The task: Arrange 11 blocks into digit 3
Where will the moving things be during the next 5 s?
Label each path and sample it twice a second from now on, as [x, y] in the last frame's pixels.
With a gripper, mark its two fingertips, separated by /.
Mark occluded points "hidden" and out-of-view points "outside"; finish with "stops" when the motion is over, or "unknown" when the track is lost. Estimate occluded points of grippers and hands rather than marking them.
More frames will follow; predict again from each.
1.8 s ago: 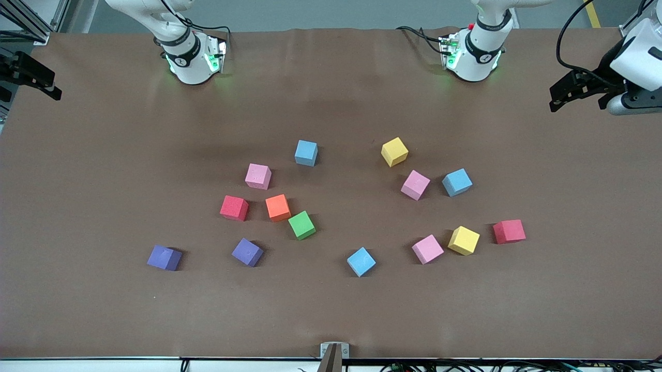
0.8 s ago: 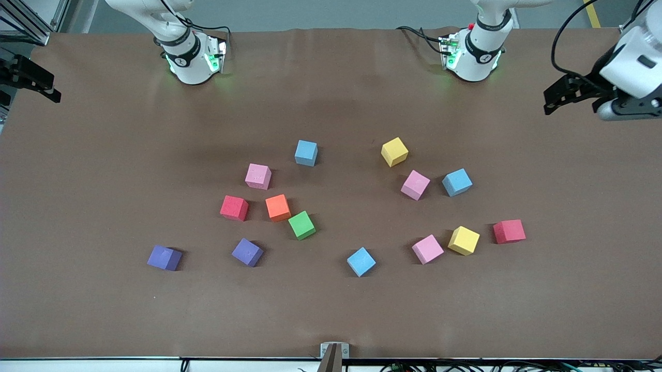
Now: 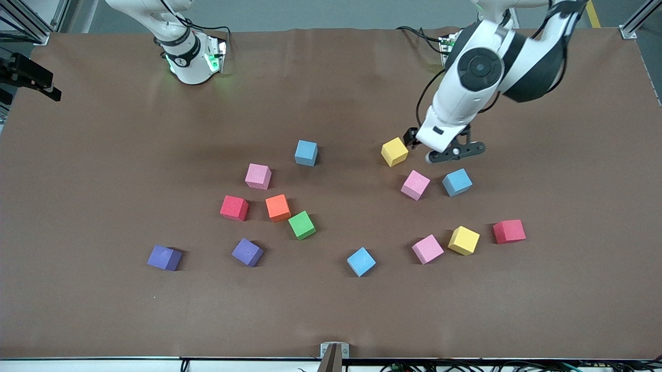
yellow block: [394, 152] [394, 152] [394, 152] [394, 152] [394, 152] [393, 154] [385, 157] [374, 156] [368, 153] [364, 148] [357, 143]
robot's left gripper: [412, 147]/[444, 141] [391, 154]/[415, 142] [383, 155]/[405, 141] [385, 154]/[407, 141] [385, 155]/[406, 143] [386, 156]/[400, 148] [378, 161]/[391, 154] [363, 152]/[378, 146] [362, 154]/[377, 150] [356, 149]/[372, 147] [349, 142]/[365, 142]
robot's right gripper: [14, 101]/[60, 98] [13, 100]/[59, 98] [3, 111]/[50, 110] [30, 156]/[72, 156] [82, 159]/[119, 162] [146, 162]/[180, 170] [186, 156]/[220, 164] [224, 147]/[255, 156] [231, 148]/[260, 158] [221, 150]/[243, 170] [227, 152]/[249, 171]

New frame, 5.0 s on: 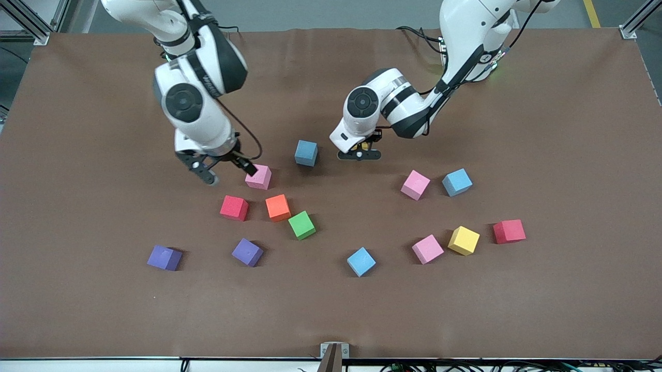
yellow block: [357, 143] [352, 142] [348, 140] [346, 139] [344, 139] stops
robot's left gripper: [349, 142]/[365, 142] [344, 139]/[359, 139] [338, 137]/[353, 137] [338, 136]/[353, 136] [339, 138]/[354, 137] [336, 139]/[351, 138] stops
robot's right gripper: [227, 152]/[249, 171] [268, 136]/[279, 159] [289, 133]/[292, 157] [296, 136]/[297, 159] [301, 139]/[301, 162] [305, 145]/[305, 163] [306, 146]/[306, 161] [303, 145]/[304, 160] [302, 144]/[302, 159] [302, 141]/[303, 156] [304, 138]/[305, 153]

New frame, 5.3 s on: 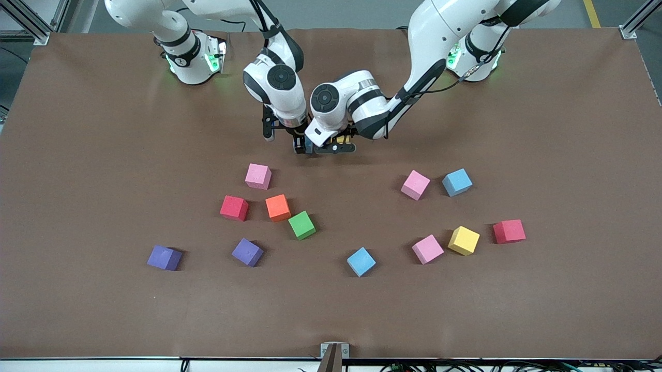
light blue block: [304, 141] [303, 140] [307, 139] [313, 137] [316, 135] [318, 136] stops
pink block: [415, 185] [415, 185] [415, 185] [415, 185] [415, 185] [415, 185] [415, 185] [412, 183] [404, 177] [381, 160] [369, 149]
robot's left gripper: [328, 136]/[351, 135] [327, 137]/[353, 135] [336, 141]/[364, 135] [386, 176]/[414, 163] [427, 199]/[448, 179] [424, 202]/[437, 178] [418, 199]/[430, 176] [413, 189]/[421, 173] [403, 183]/[407, 170] [380, 166]/[380, 152] [368, 154]/[367, 141]
robot's right gripper: [301, 135]/[302, 150] [300, 134]/[301, 149] [305, 132]/[306, 147] [310, 130]/[311, 144] [313, 129]/[314, 144] [315, 129]/[316, 144] stops

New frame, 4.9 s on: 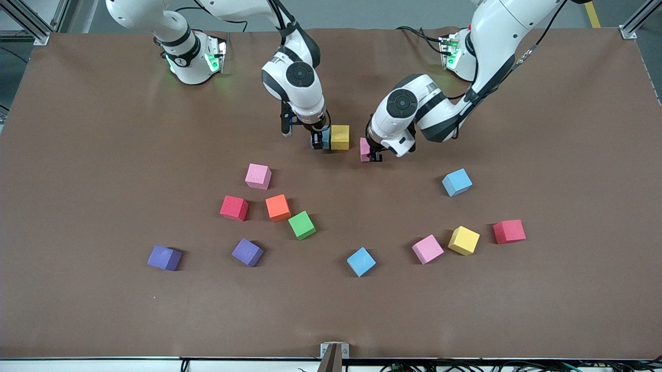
pink block: [370, 150] [361, 141] stops
robot's left gripper: [370, 156]/[369, 142] [360, 146]/[360, 133] [360, 146]/[360, 132] [359, 145]/[359, 132] [359, 144]/[358, 131] [359, 144]/[358, 131] [359, 149]/[359, 125] [355, 146]/[355, 121] [362, 161]/[364, 134] [379, 177]/[389, 150] [392, 192]/[413, 172]

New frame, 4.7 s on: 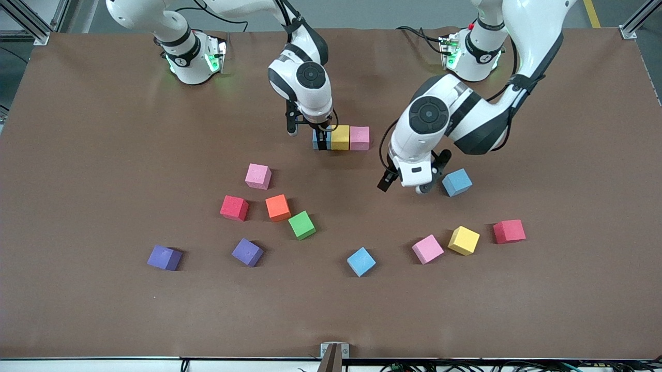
pink block: [259, 177] [259, 177] [259, 177] [259, 177] [259, 177] [259, 177] [259, 177] [259, 177] [260, 177] [267, 174] [293, 162]
robot's left gripper: [385, 185]/[401, 160] [406, 201]/[430, 183] [443, 198]/[473, 188] [501, 162]/[540, 159] [544, 131]/[586, 126] [538, 132]/[579, 127] [527, 139]/[567, 135] [500, 164]/[536, 162] [466, 181]/[496, 178] [449, 185]/[475, 179] [450, 186]/[469, 180]
robot's right gripper: [321, 123]/[323, 146] [318, 119]/[320, 143] [295, 132]/[304, 157] [267, 152]/[283, 173] [244, 165]/[269, 178] [236, 173]/[262, 181] [240, 172]/[265, 179] [245, 173]/[269, 178] [250, 174]/[265, 178] [259, 171]/[273, 174] [284, 159]/[298, 160]

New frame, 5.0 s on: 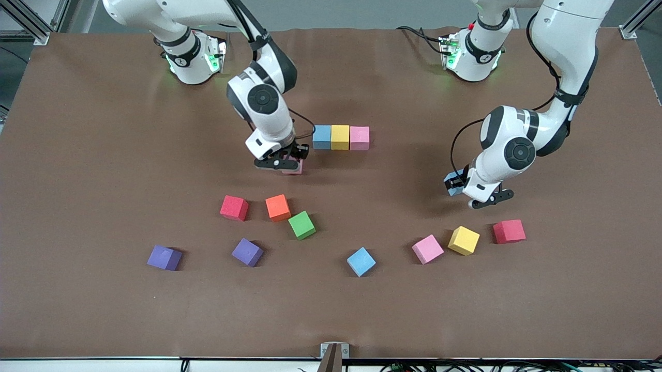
pink block: [293, 162] [306, 160] [317, 158] stops
light blue block: [458, 182] [462, 187] [466, 192] stops
robot's left gripper: [450, 186]/[469, 180] [456, 191]/[470, 186] [461, 195]/[476, 189] stops
robot's right gripper: [284, 159]/[298, 160] [301, 153]/[315, 153] [309, 156]/[323, 155] stops

